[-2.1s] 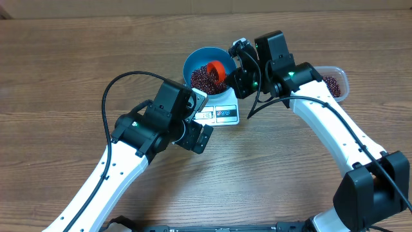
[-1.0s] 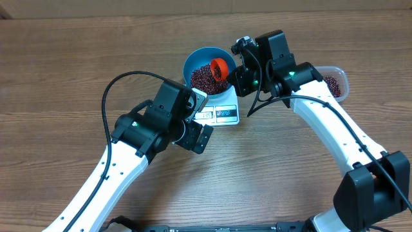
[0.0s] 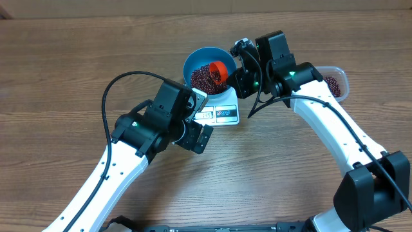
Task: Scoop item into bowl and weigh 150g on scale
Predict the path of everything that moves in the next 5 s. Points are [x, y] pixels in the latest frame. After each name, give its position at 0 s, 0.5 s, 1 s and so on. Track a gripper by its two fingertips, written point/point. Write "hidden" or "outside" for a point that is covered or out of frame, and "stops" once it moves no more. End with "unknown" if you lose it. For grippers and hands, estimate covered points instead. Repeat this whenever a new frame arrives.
red scoop with blue handle: [221, 73] [222, 73] [227, 65] [262, 55] [323, 65] hidden hidden hidden hidden hidden [311, 89]
robot's right gripper: [230, 81]/[230, 81] [230, 80]/[230, 80] [233, 73]/[233, 73] [279, 58]/[279, 58] [341, 75]/[341, 75] [335, 88]/[335, 88] [333, 84]/[333, 84] [335, 83]/[335, 83] [326, 83]/[326, 83] [313, 84]/[313, 84] [305, 83]/[325, 93]

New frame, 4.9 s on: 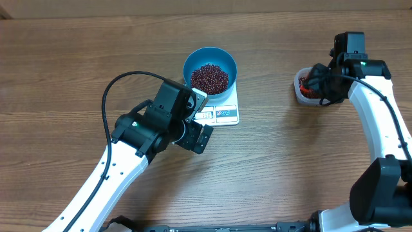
robot's right gripper: [306, 84]/[322, 92] [311, 81]/[336, 92] [316, 79]/[342, 90] [286, 87]/[314, 88] [250, 114]/[278, 98] [250, 115]/[278, 99] [251, 117]/[280, 101] [257, 113]/[288, 93] [261, 142]/[292, 119] [260, 148]/[290, 127] [264, 145]/[293, 130]

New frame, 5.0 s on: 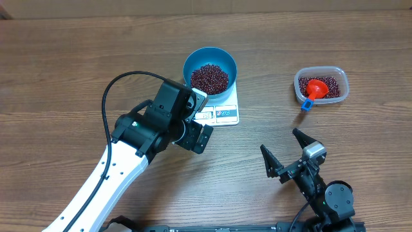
robot's left gripper: [179, 119]/[209, 135] [179, 119]/[209, 135] [179, 119]/[209, 135] [172, 126]/[203, 143] [134, 144]/[169, 155] [138, 138]/[166, 141] [133, 137]/[161, 137] stops

